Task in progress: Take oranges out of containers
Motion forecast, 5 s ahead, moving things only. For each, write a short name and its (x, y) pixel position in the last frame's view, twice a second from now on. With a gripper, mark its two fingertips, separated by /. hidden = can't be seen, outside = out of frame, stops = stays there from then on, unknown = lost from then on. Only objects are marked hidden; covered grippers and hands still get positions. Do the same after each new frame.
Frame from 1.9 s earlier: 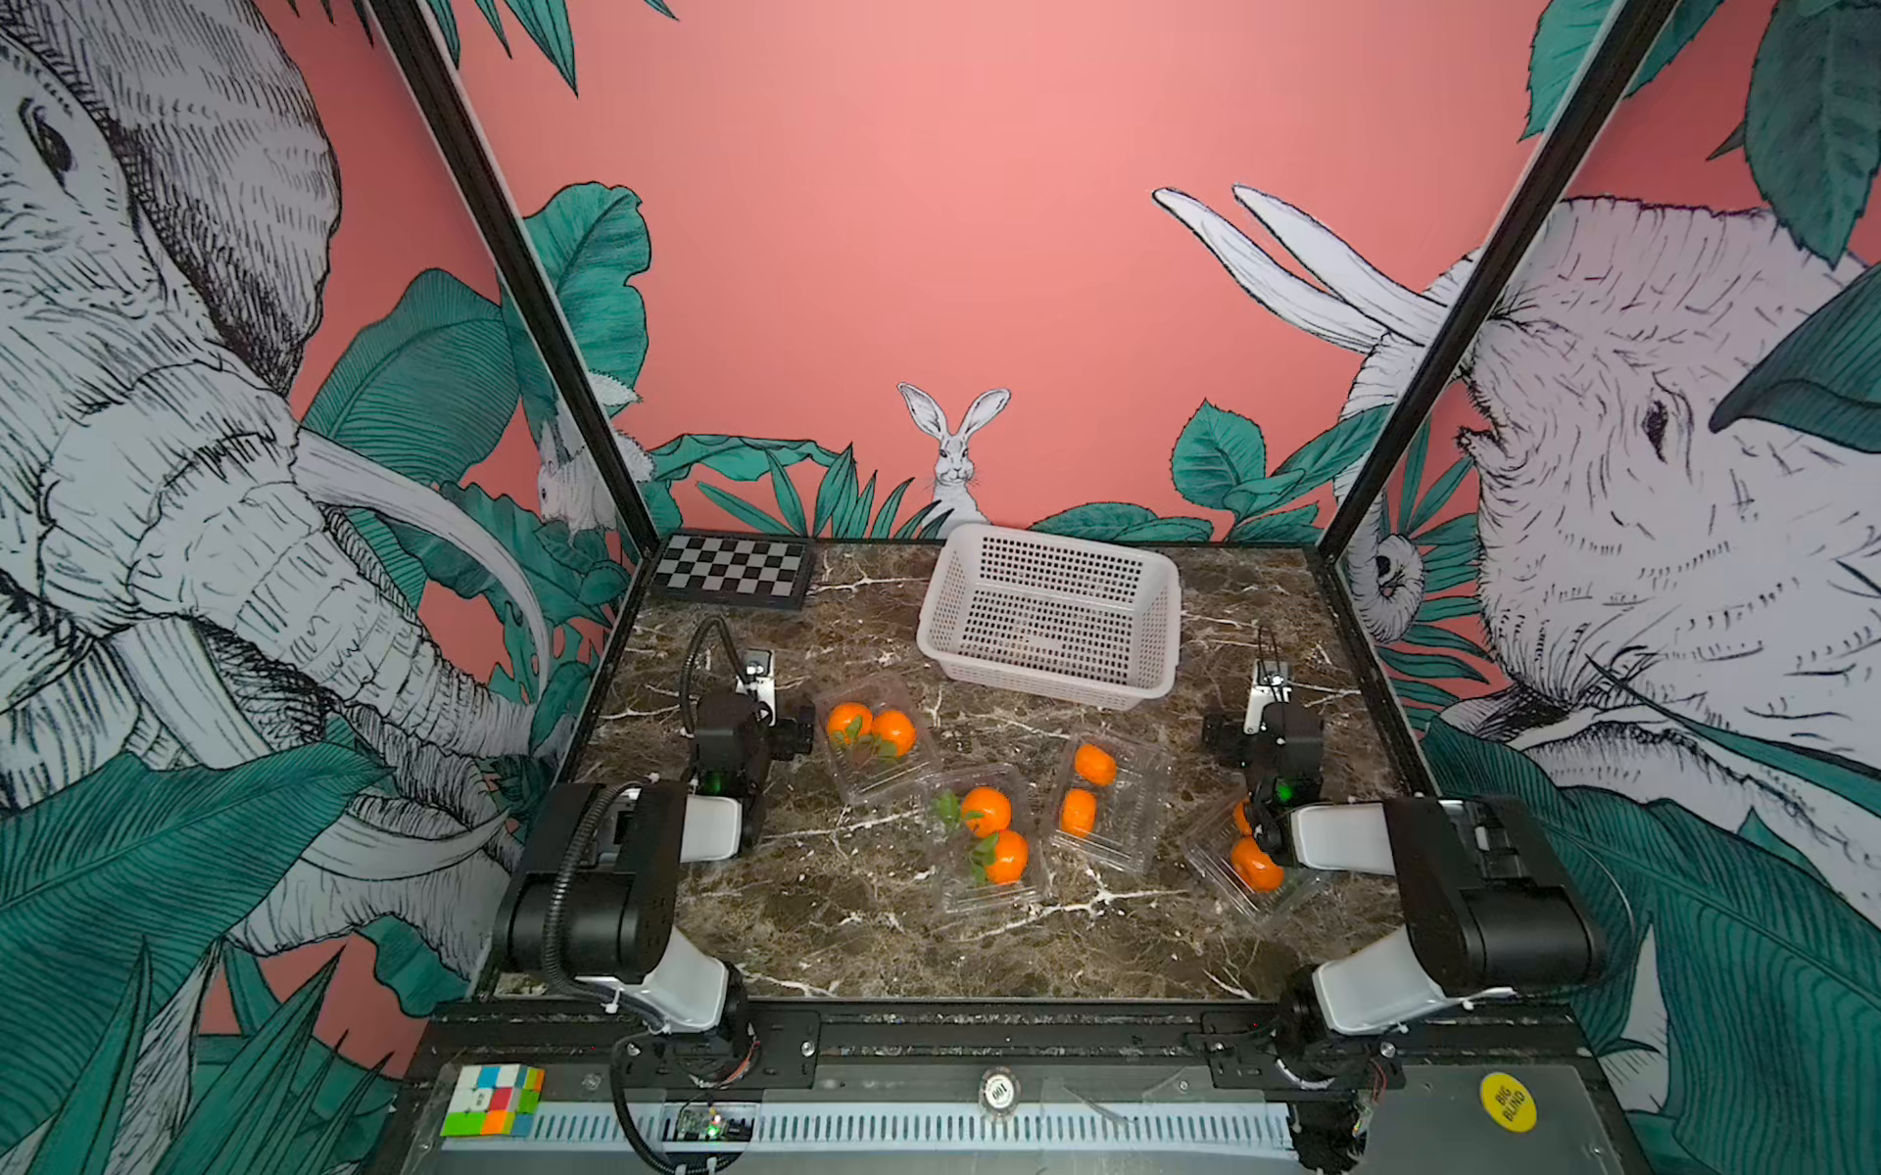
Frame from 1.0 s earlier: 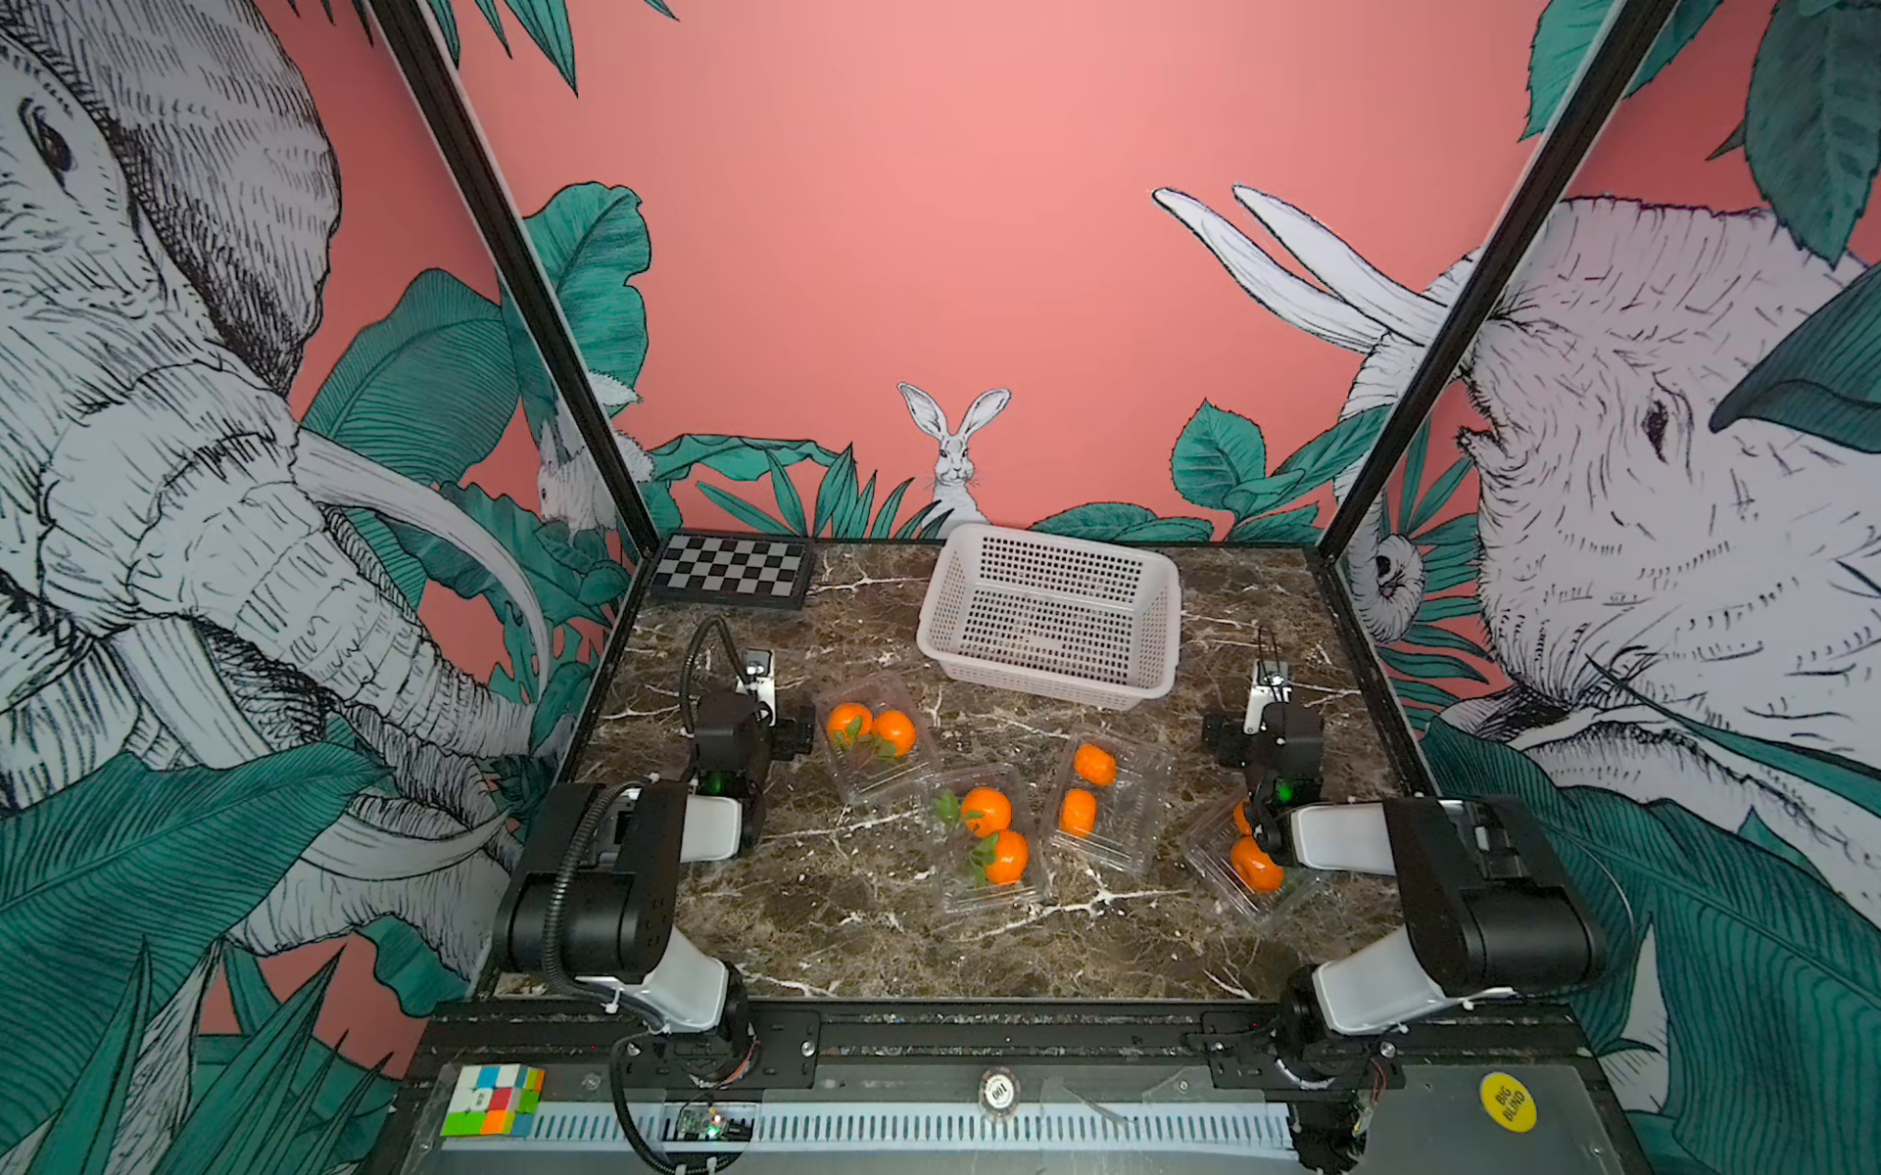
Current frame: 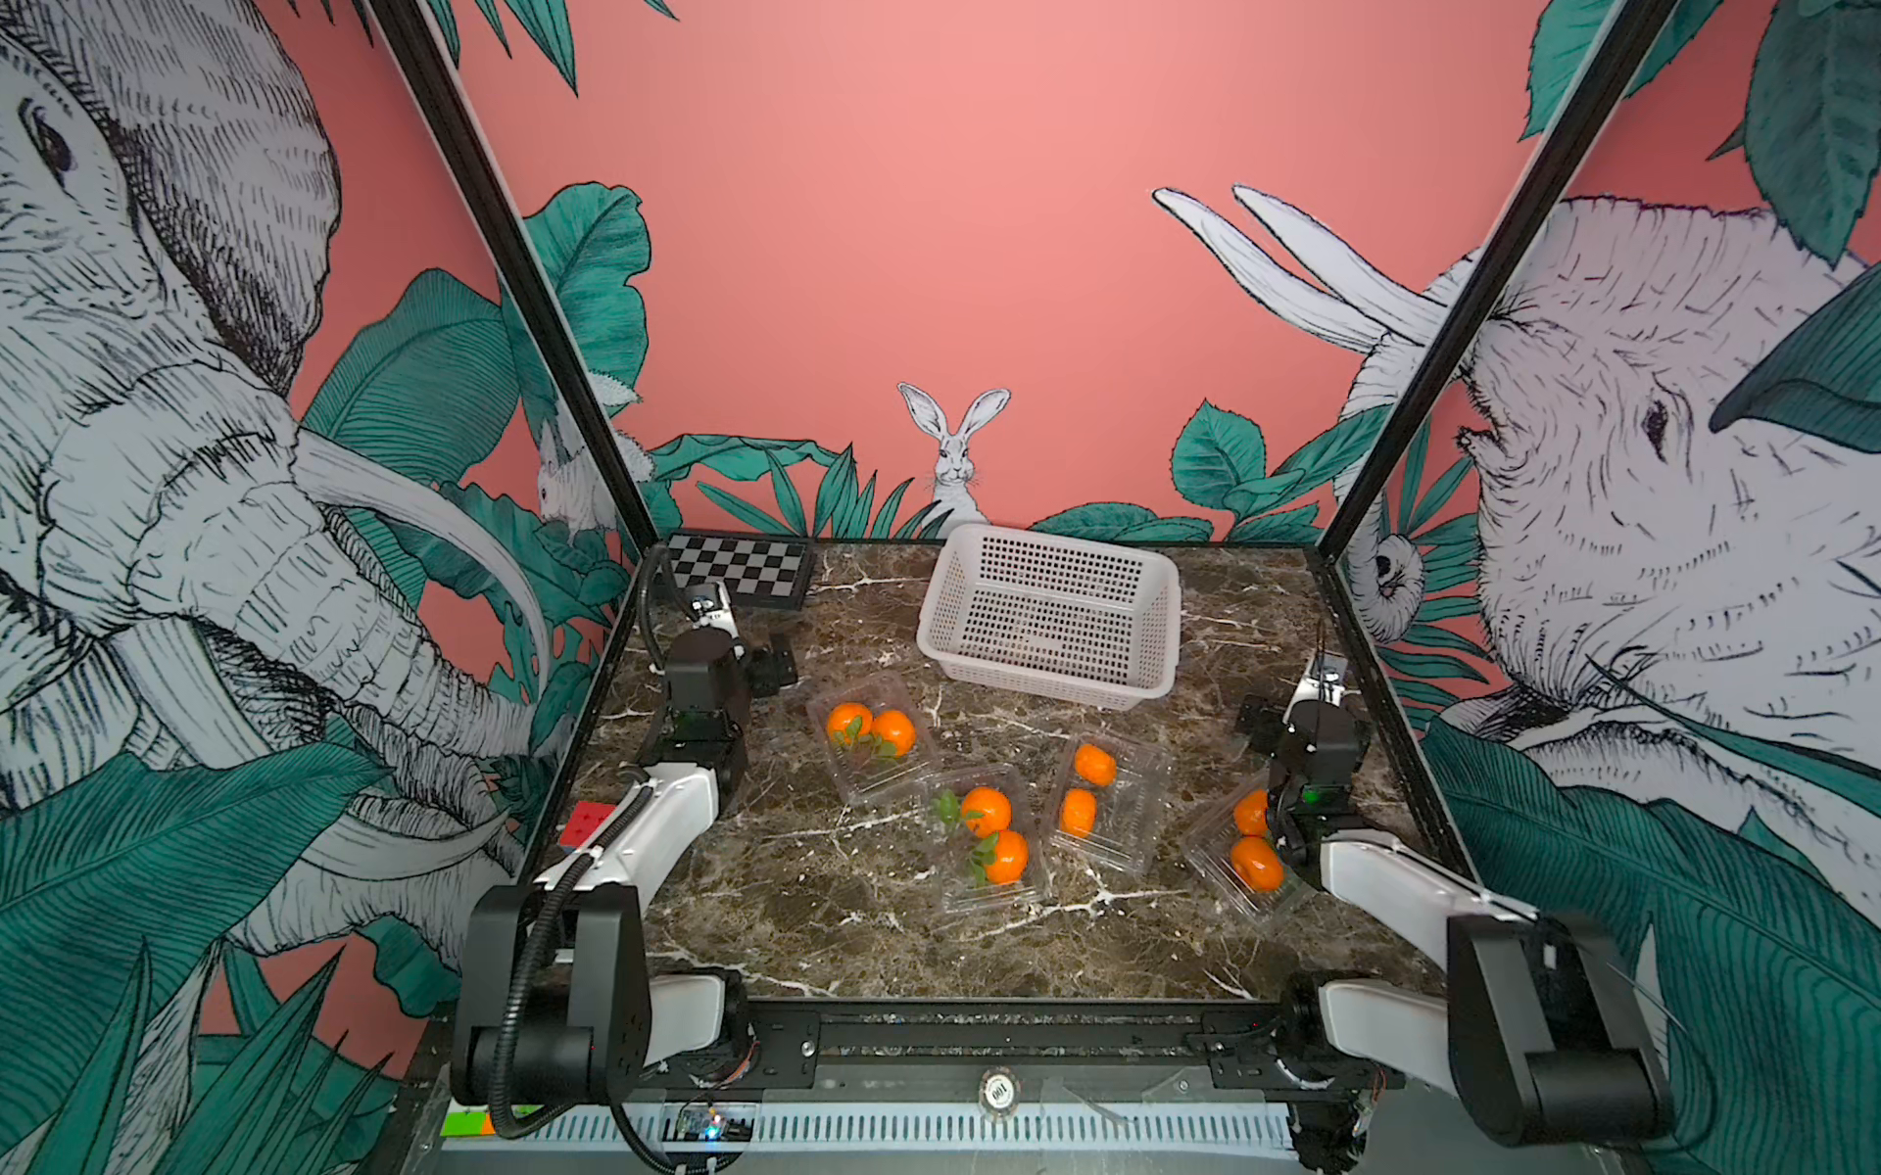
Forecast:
white plastic basket: (1049, 614) (1049, 614) (1051, 615) (1054, 616) (1100, 614) (1212, 607) (1248, 604) (1265, 603) (1282, 602) stops
left gripper: (785, 643)/(794, 673) (802, 646)/(814, 679) (848, 636)/(856, 666) (893, 626)/(898, 654) (929, 612)/(932, 640) (951, 594)/(956, 626) (941, 602)/(945, 639) (923, 617)/(925, 659) (905, 632)/(905, 679) (844, 698)/(851, 742) (846, 692)/(862, 731)
right gripper: (1246, 702)/(1237, 728) (1261, 664)/(1249, 693) (1222, 651)/(1212, 681) (1184, 639)/(1175, 668) (1194, 635)/(1184, 663) (1277, 644)/(1265, 669) (1248, 624)/(1235, 654) (1191, 597)/(1178, 634) (1134, 570)/(1120, 614) (1009, 665)/(1014, 707) (923, 706)/(935, 747)

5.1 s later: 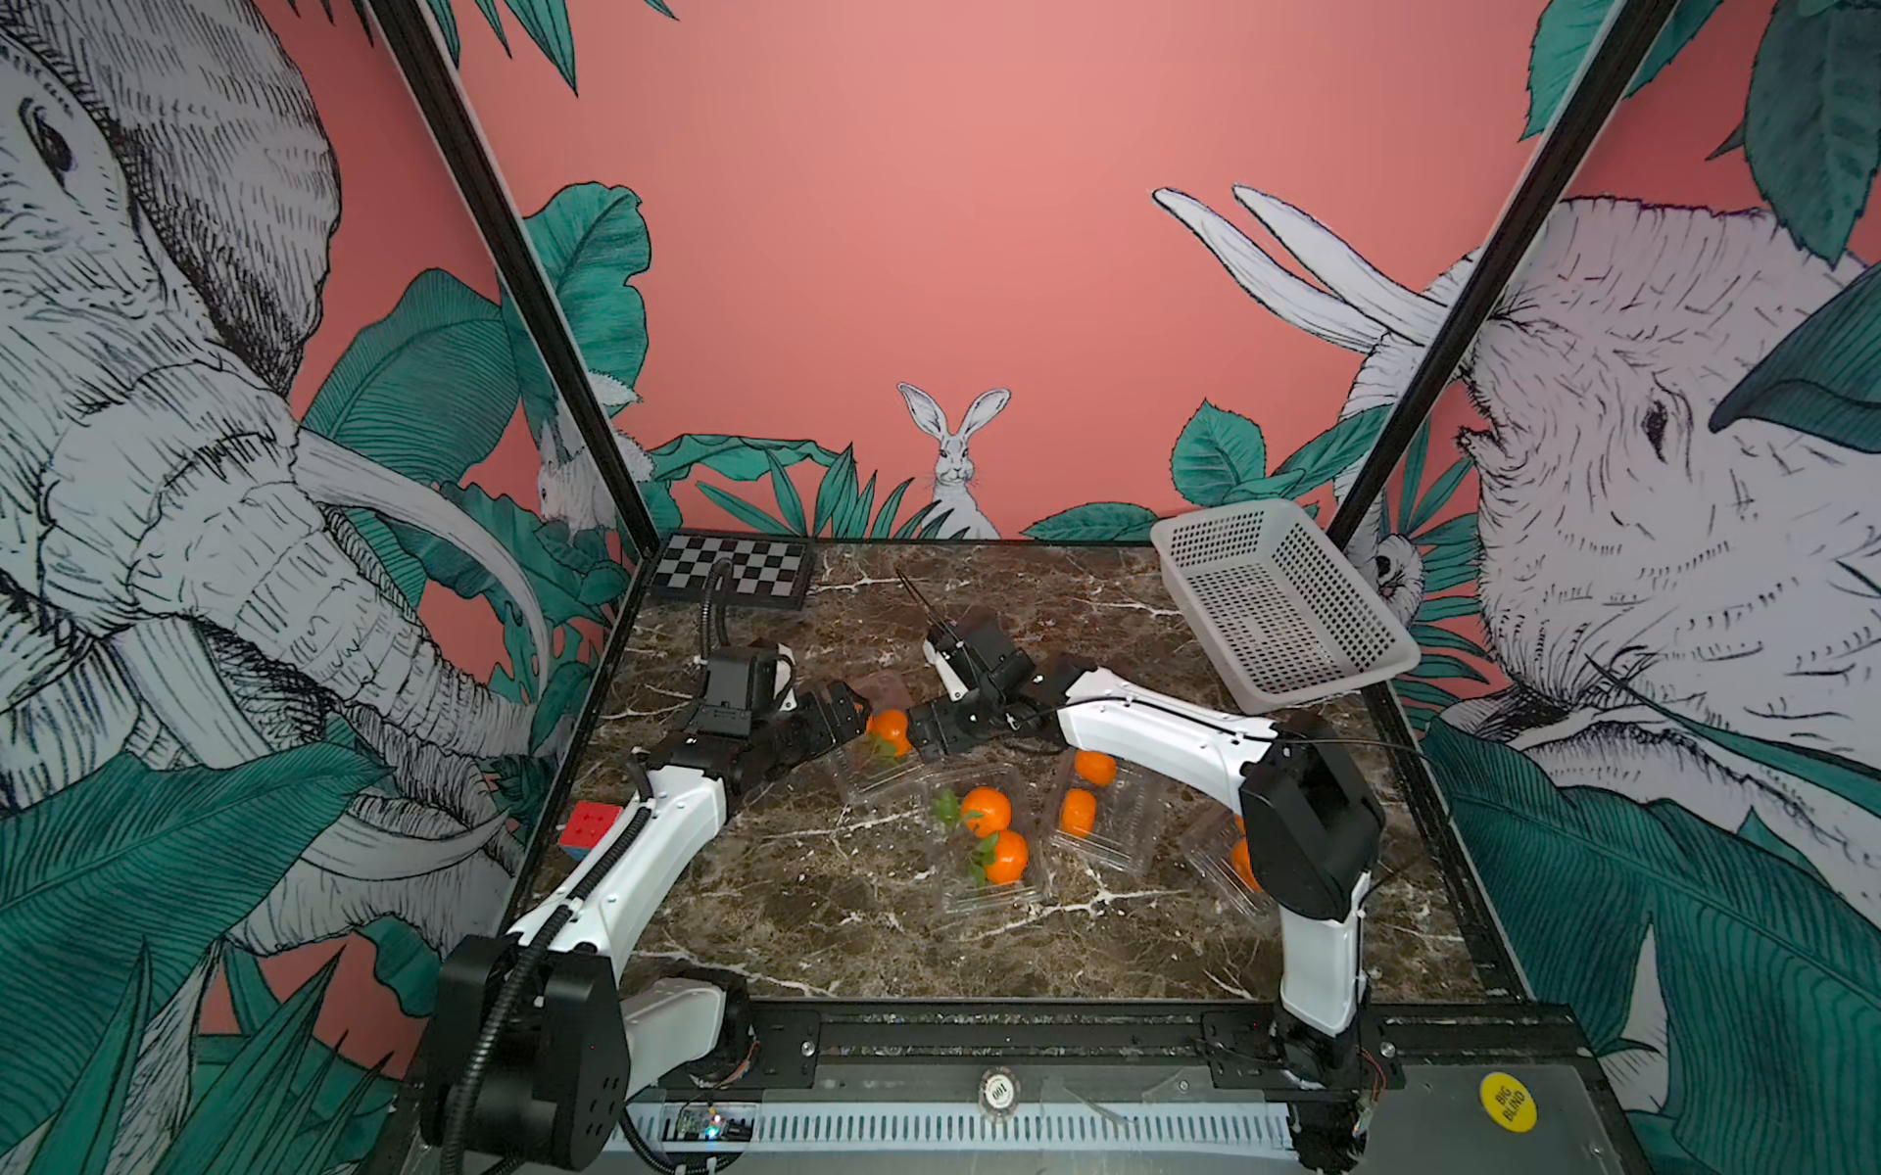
clear clamshell with two oranges: (870, 734) (873, 731) (898, 698) (923, 664) (937, 643) (937, 643) (937, 643) (926, 633) (899, 607) (888, 596) (888, 596)
clear clamshell with two oranges: (988, 837) (988, 837) (988, 837) (988, 837) (988, 837) (985, 838) (975, 839) (940, 812) (879, 748) (855, 723) (855, 723)
clear clamshell with two oranges: (1096, 796) (1096, 796) (1096, 796) (1096, 796) (1096, 796) (1093, 795) (1065, 786) (1013, 755) (965, 702) (946, 681) (946, 681)
left gripper: (849, 687)/(867, 726) (841, 699)/(855, 731) (862, 653)/(877, 683) (884, 606)/(898, 634) (879, 605)/(888, 632) (918, 709)/(935, 741) (938, 752)/(956, 783) (921, 716)/(936, 745) (857, 647)/(872, 677) (889, 618)/(897, 654) (1068, 694)/(1064, 737)
right gripper: (908, 711)/(920, 752) (893, 717)/(902, 752) (932, 664)/(933, 697) (970, 611)/(963, 641) (1046, 587)/(1038, 623) (1109, 713)/(1104, 755) (1063, 728)/(1057, 771) (1011, 686)/(1004, 724) (975, 645)/(965, 677) (1098, 620)/(1086, 660) (1277, 725)/(1256, 760)

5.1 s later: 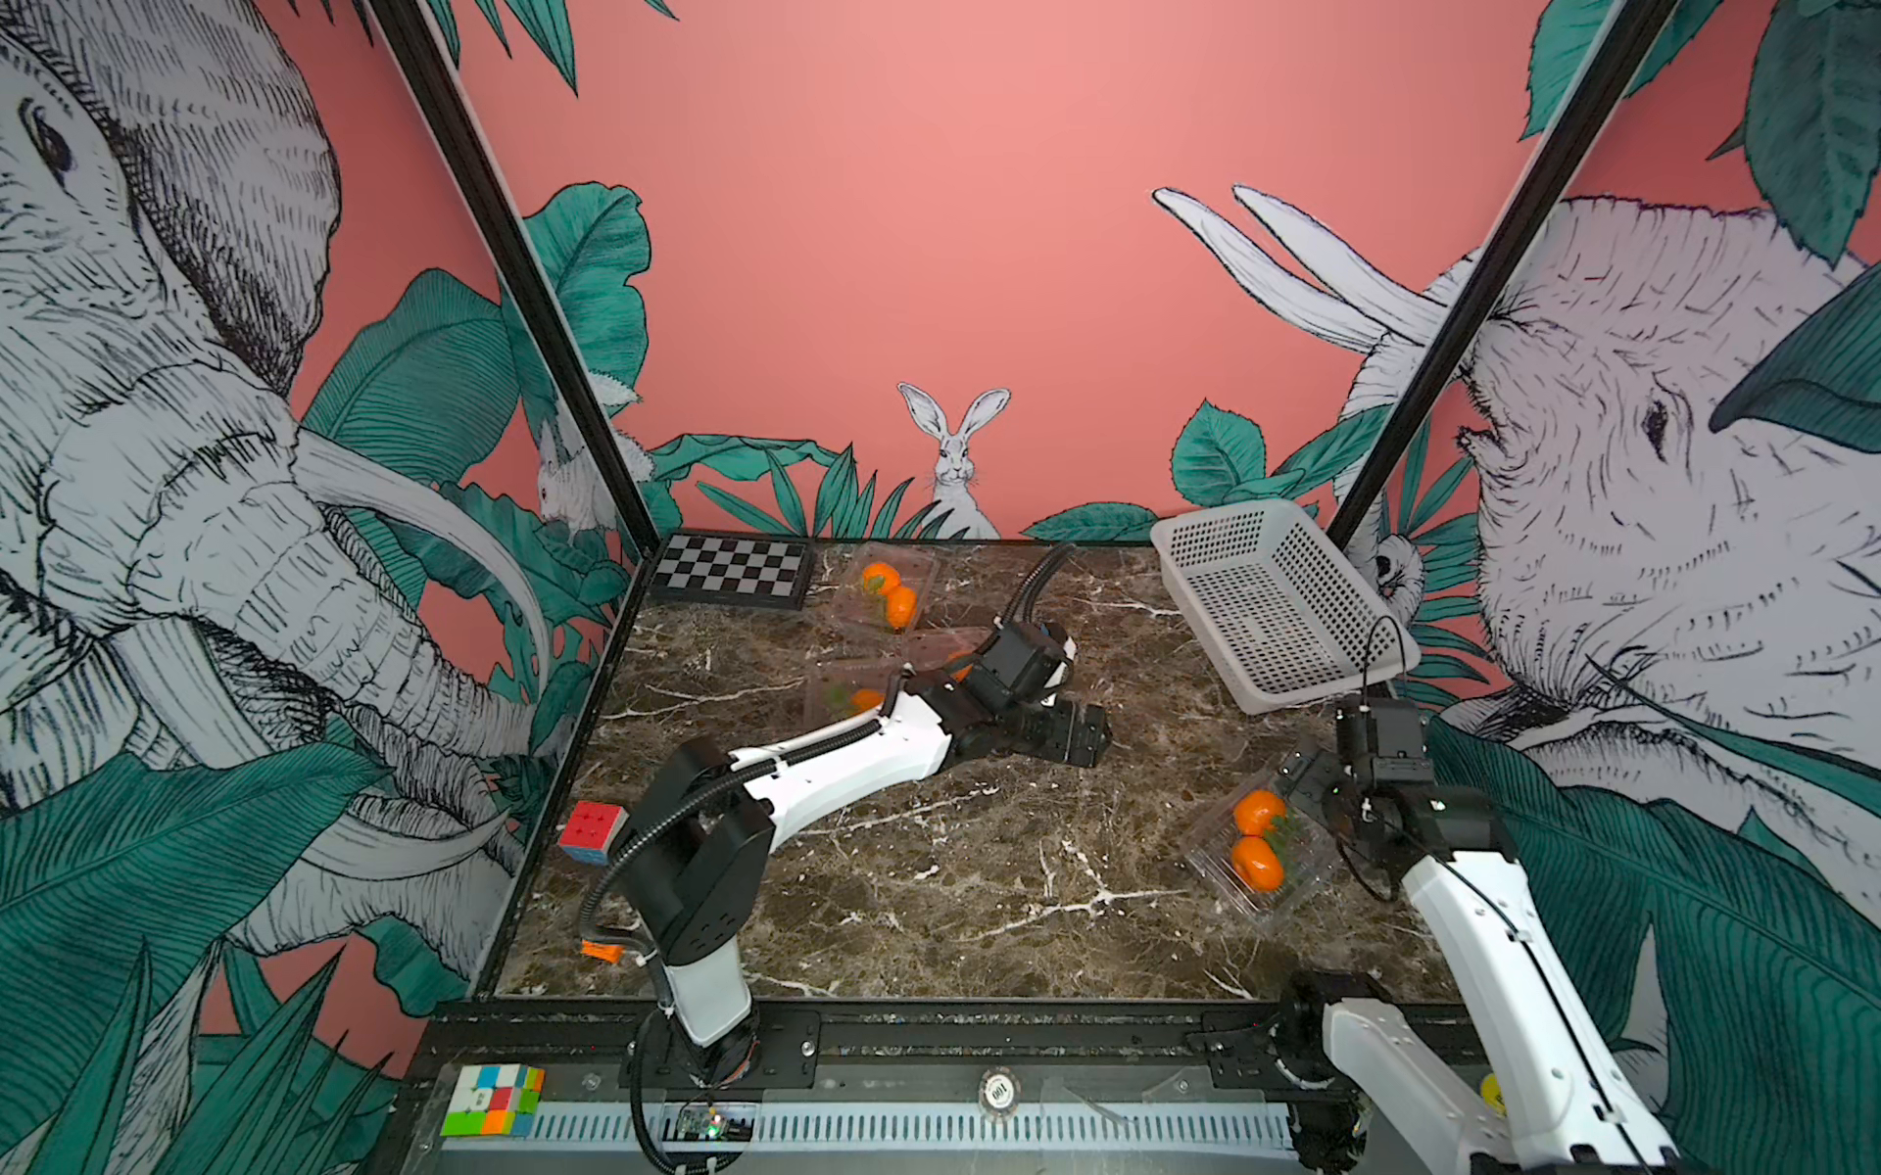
clear clamshell with two oranges: (1261, 846) (1234, 831) (1100, 760) (1058, 731) (1060, 729) (1070, 720) (1093, 720) (1090, 720) (1064, 728) stops
left gripper: (1108, 714)/(1102, 758) (1105, 737)/(1102, 778) (1020, 713)/(1025, 756) (1004, 733)/(1015, 769) (1036, 728)/(1044, 757) (1043, 681)/(1049, 711) (1064, 655)/(1073, 690) (1055, 673)/(1061, 711) stops
right gripper: (1311, 752)/(1287, 784) (1243, 787)/(1220, 831) (1115, 709)/(1097, 750) (1110, 644)/(1094, 681) (1074, 653)/(1065, 688) (1096, 687)/(1087, 720) (1140, 702)/(1129, 728) (1114, 696)/(1096, 723) stops

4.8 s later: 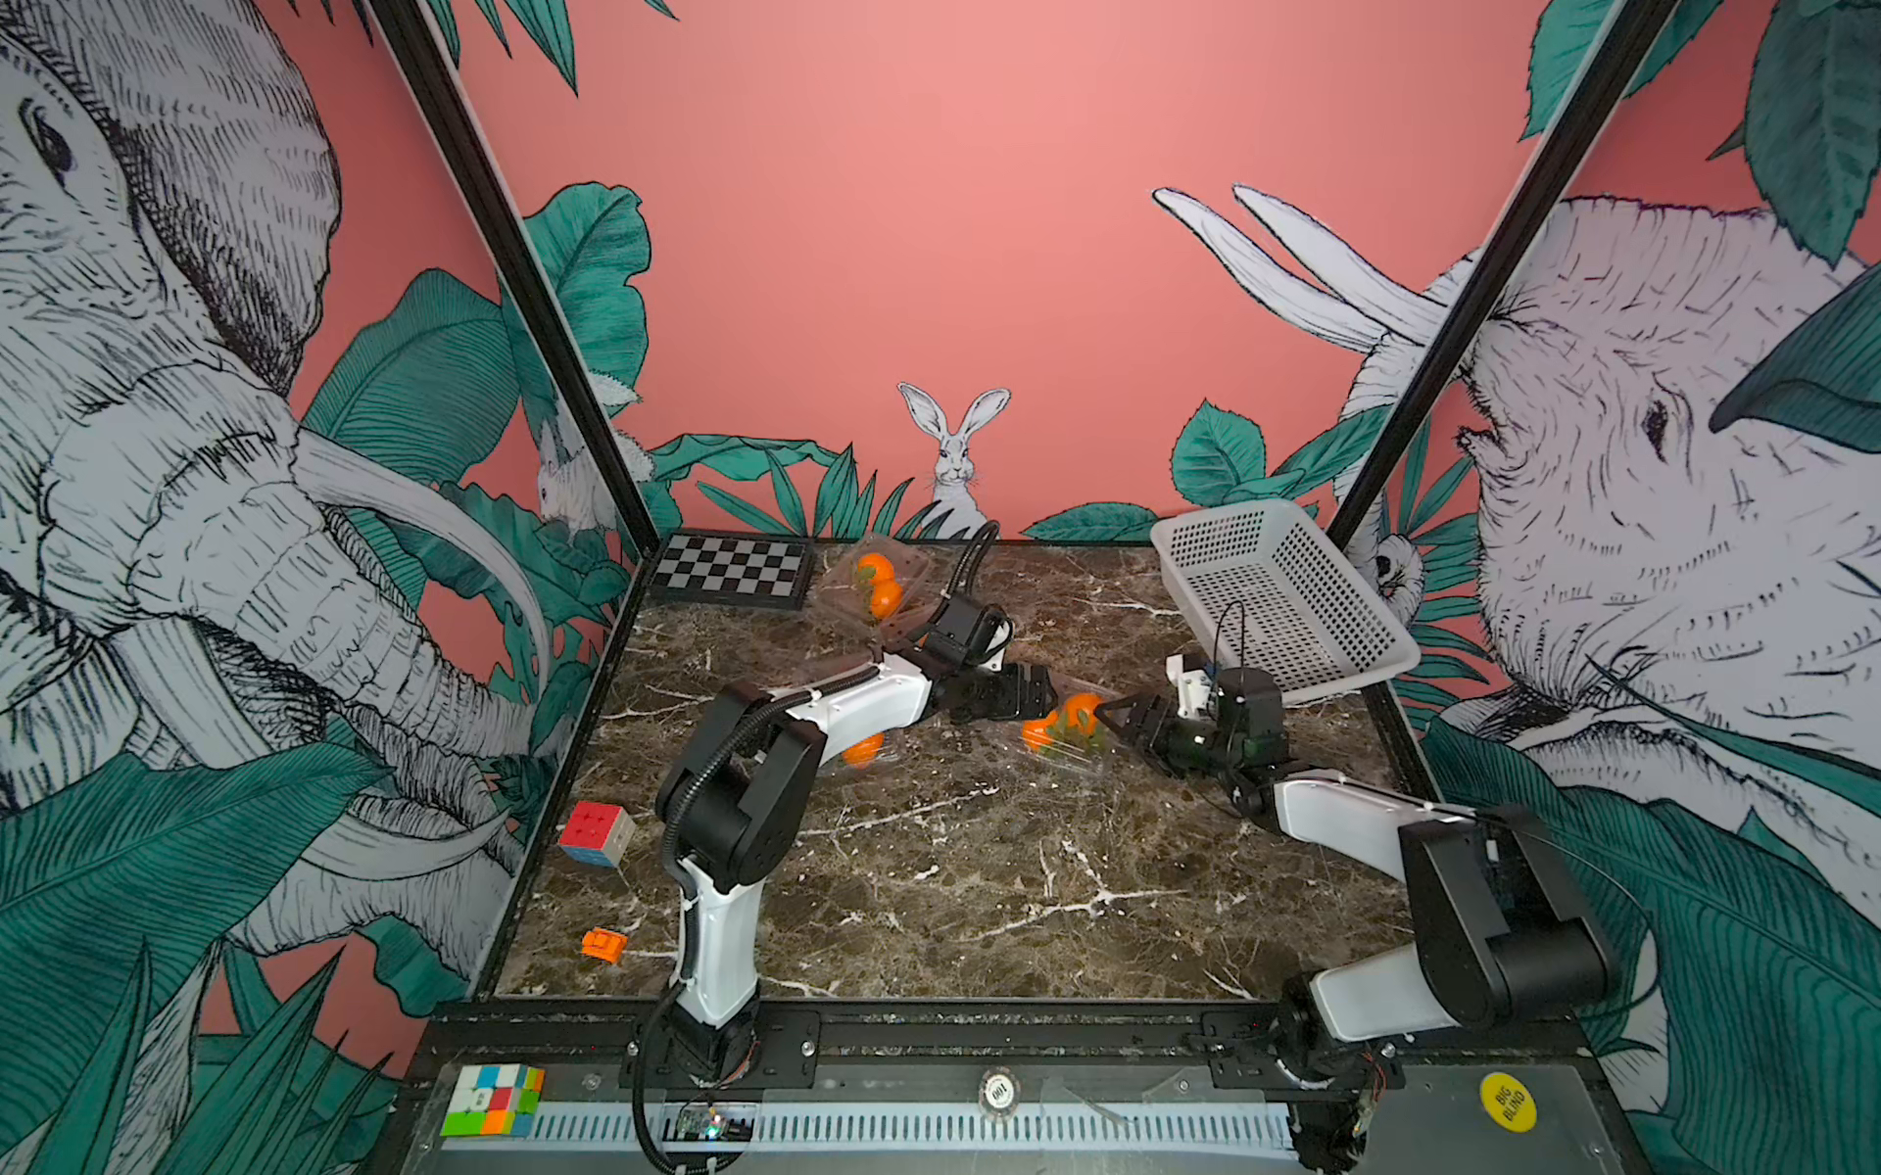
right gripper: (1117, 702)/(1096, 717) (1120, 699)/(1102, 711) (1126, 696)/(1114, 705) (1132, 699)/(1120, 708) (1132, 696)/(1120, 705) (1140, 696)/(1132, 705) (1142, 702)/(1133, 711) (1143, 708)/(1134, 717) (1155, 696)/(1146, 720) (1158, 699)/(1149, 726) (1152, 712)/(1143, 730)

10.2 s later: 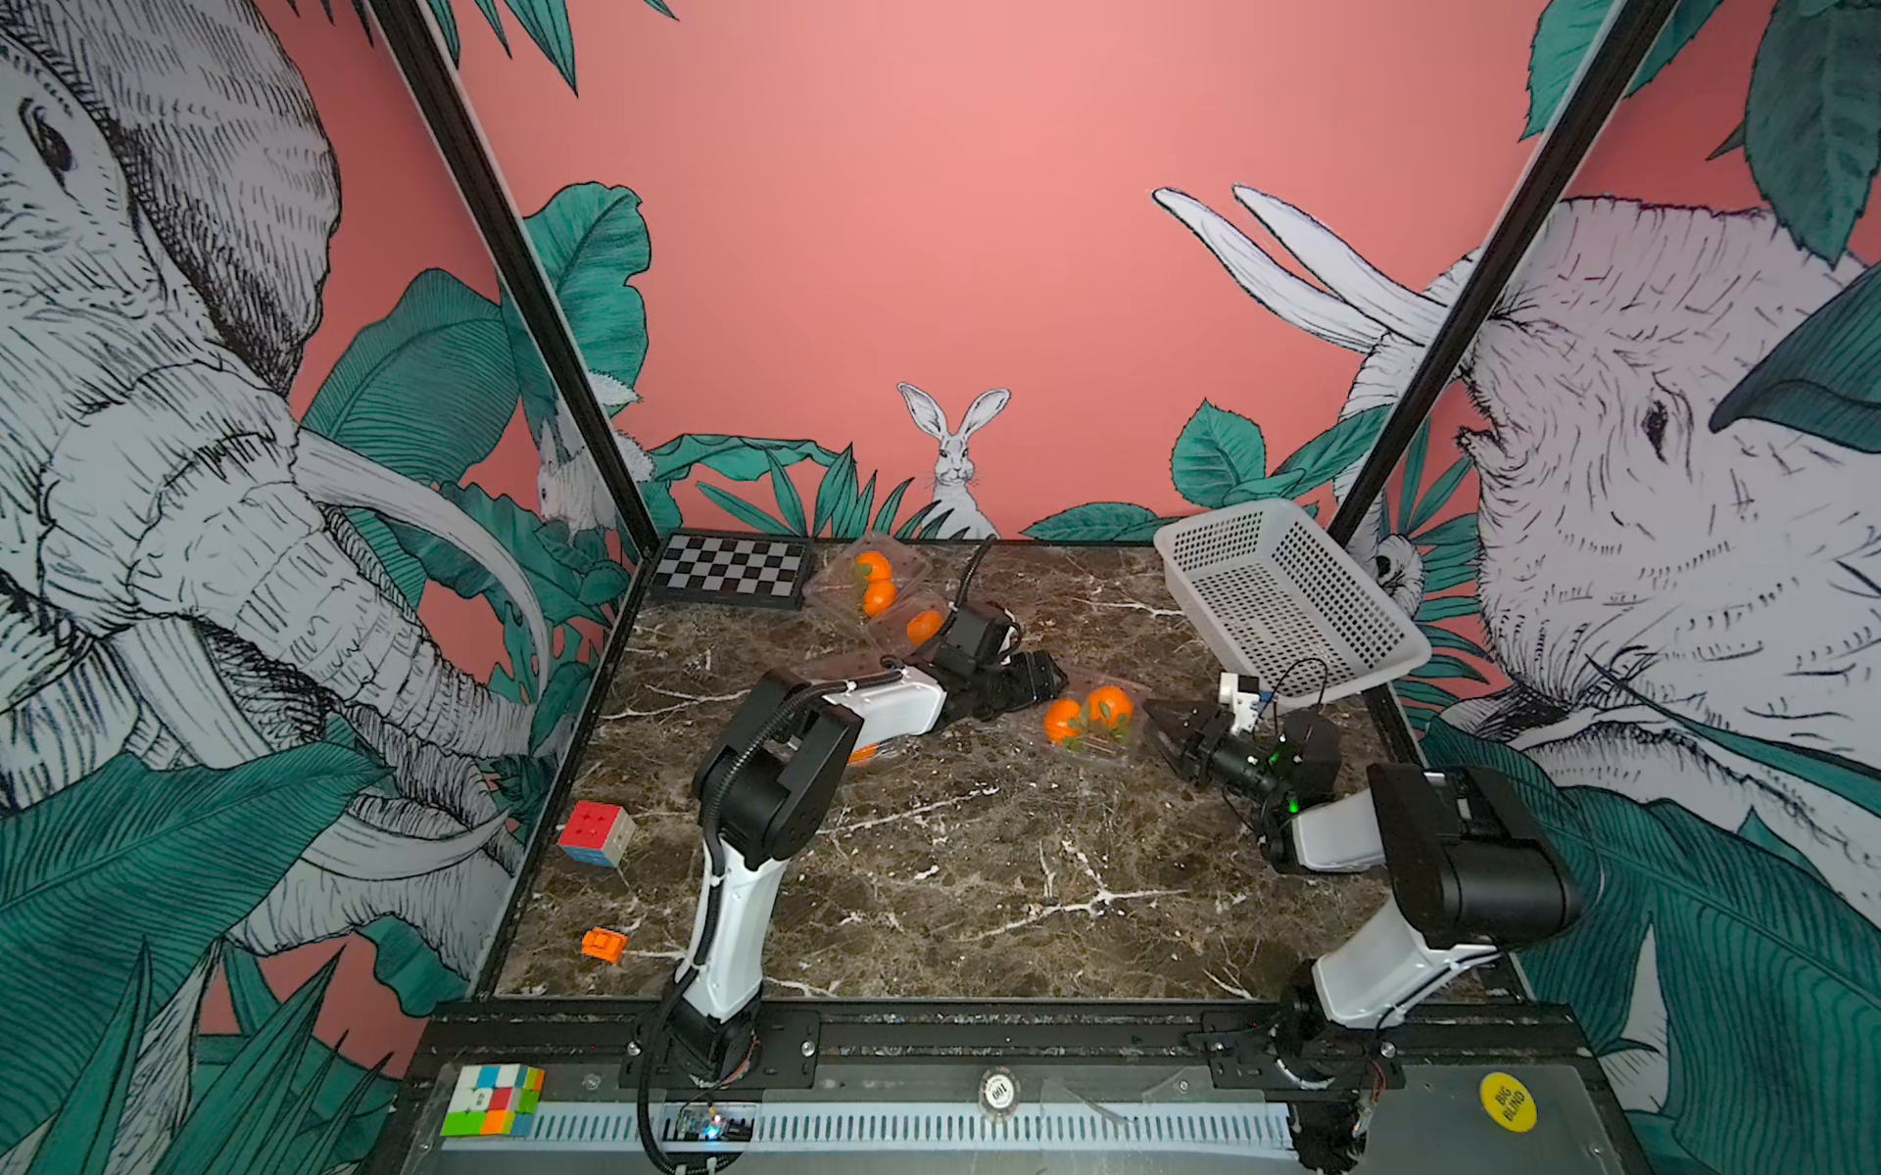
left gripper: (1052, 655)/(1067, 687) (1052, 652)/(1064, 684) (1046, 649)/(1061, 681) (1045, 646)/(1059, 679) (1050, 645)/(1064, 677) (1054, 640)/(1069, 672) (1060, 632)/(1075, 664) (1055, 602)/(1070, 634) (1033, 663)/(1045, 694) (1046, 728)/(1049, 757) (1035, 726)/(1038, 755)
right gripper: (1146, 705)/(1146, 734) (1132, 711)/(1132, 737) (1114, 699)/(1117, 731) (1098, 703)/(1107, 735) (1092, 705)/(1104, 737) (1087, 704)/(1102, 737) (1088, 703)/(1103, 734) (1093, 705)/(1105, 731) (1102, 701)/(1113, 731) stops

